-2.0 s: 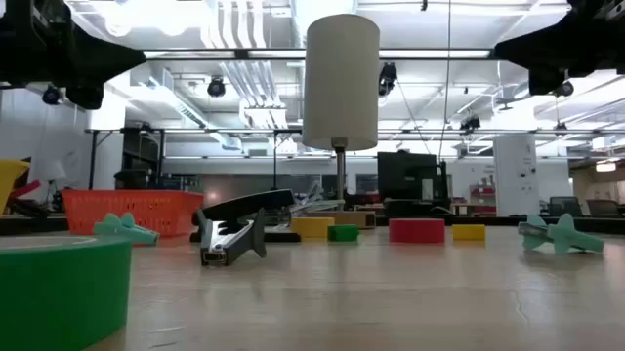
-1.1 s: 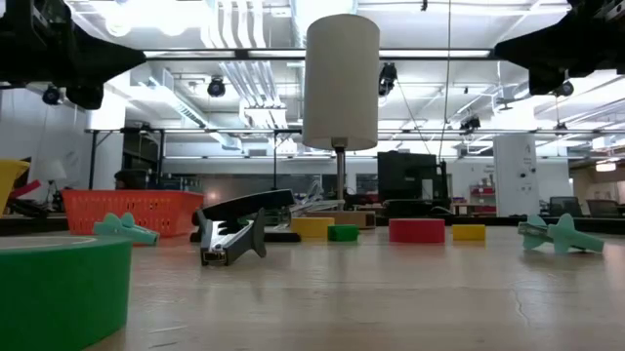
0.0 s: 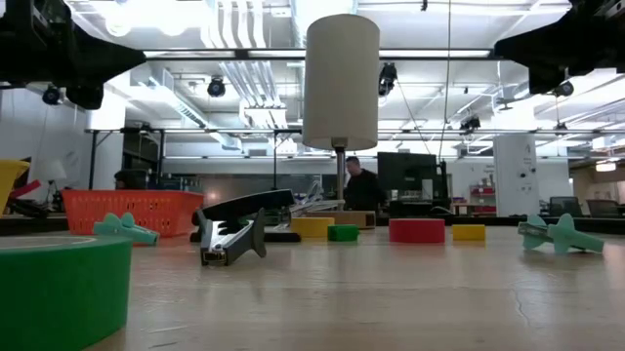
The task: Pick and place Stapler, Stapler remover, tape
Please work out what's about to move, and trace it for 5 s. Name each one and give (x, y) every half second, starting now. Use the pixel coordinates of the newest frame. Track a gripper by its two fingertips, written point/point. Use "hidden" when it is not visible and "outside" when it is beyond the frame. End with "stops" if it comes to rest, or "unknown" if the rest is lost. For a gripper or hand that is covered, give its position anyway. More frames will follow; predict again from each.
red tape roll: (417, 231) (417, 231) (417, 231) (417, 231) (417, 231) (417, 231) (417, 231) (420, 230) (412, 212) (459, 132) hidden
robot's right gripper: (495, 49)/(495, 49) (494, 46)/(494, 46) (481, 31)/(481, 31) (454, 94)/(454, 100) (400, 127)/(400, 136) (399, 202)/(399, 198) (403, 220)/(406, 217) (411, 227)/(413, 226) (404, 210)/(405, 209) (441, 120)/(441, 123) outside

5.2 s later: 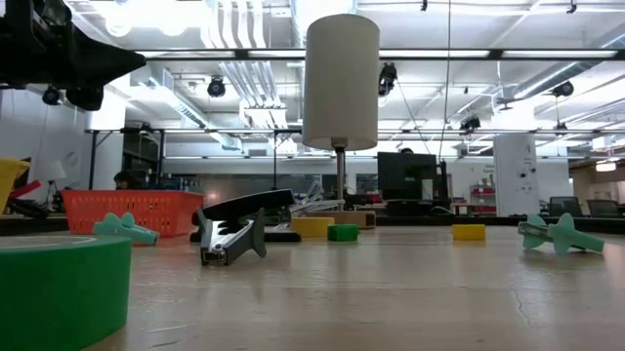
robot's right gripper: outside outside outside outside outside outside outside outside outside/(605, 56) outside outside

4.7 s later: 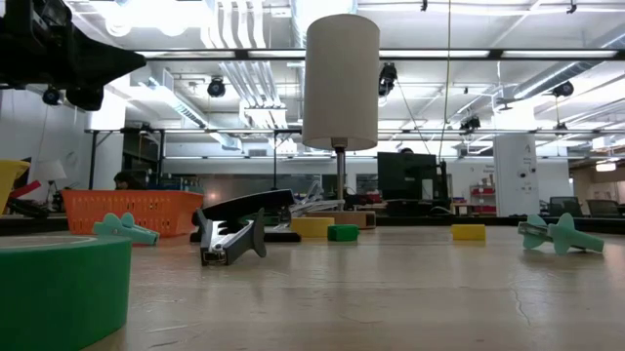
red tape roll: hidden hidden hidden hidden (607, 218) (605, 98) hidden hidden hidden hidden hidden

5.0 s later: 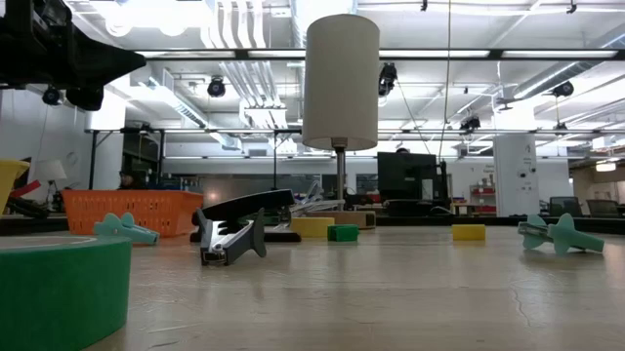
robot's left gripper: (143, 67)/(142, 66) (143, 67)/(142, 66) (143, 67)/(142, 66) (143, 67)/(142, 66) (143, 66)/(142, 65) (137, 13)/(136, 11) (176, 11)/(176, 9) (269, 78)/(282, 63) (320, 145)/(337, 136) (320, 194)/(337, 194) (305, 210)/(323, 213)
robot's right gripper: outside outside outside outside outside (565, 5)/(559, 9) (504, 35)/(502, 35) (494, 30)/(494, 30) (512, 9)/(512, 9) (517, 26)/(517, 26) (518, 24)/(518, 24)

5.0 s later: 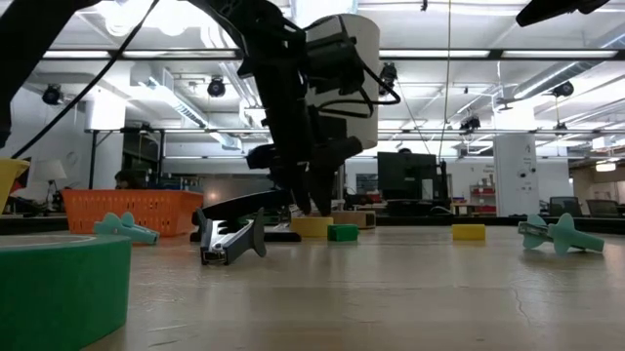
yellow tape roll: (312, 227) (312, 227) (312, 227) (311, 227) (316, 217) (334, 182) (406, 32) hidden hidden hidden hidden
robot's left gripper: (305, 210)/(323, 213) (312, 214)/(323, 215) (315, 215)/(328, 215) (312, 216)/(328, 217) (314, 224)/(320, 225) (341, 180)/(347, 179) (414, 8)/outside outside outside outside outside
robot's right gripper: (518, 24)/(518, 24) (518, 23)/(518, 23) (518, 23)/(518, 23) (518, 23)/(518, 23) (517, 21)/(517, 21) (512, 18)/(512, 18) (506, 15)/(505, 16) outside outside outside outside

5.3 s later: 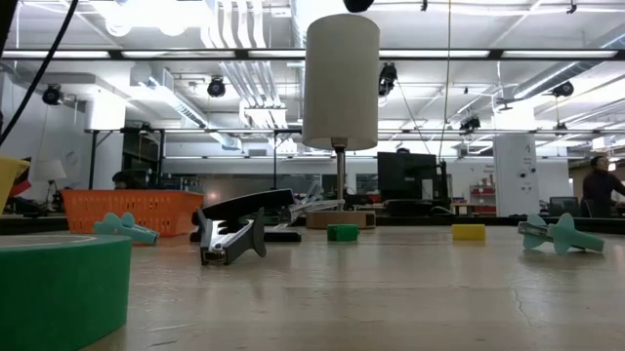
robot's left gripper: outside outside outside outside outside outside outside (373, 34)/outside (205, 92)/(160, 29) (109, 174)/(21, 123) (117, 201)/(37, 162)
robot's right gripper: outside outside outside outside outside outside outside outside outside/(623, 84) (623, 79)/(609, 83) (615, 78)/(602, 81)

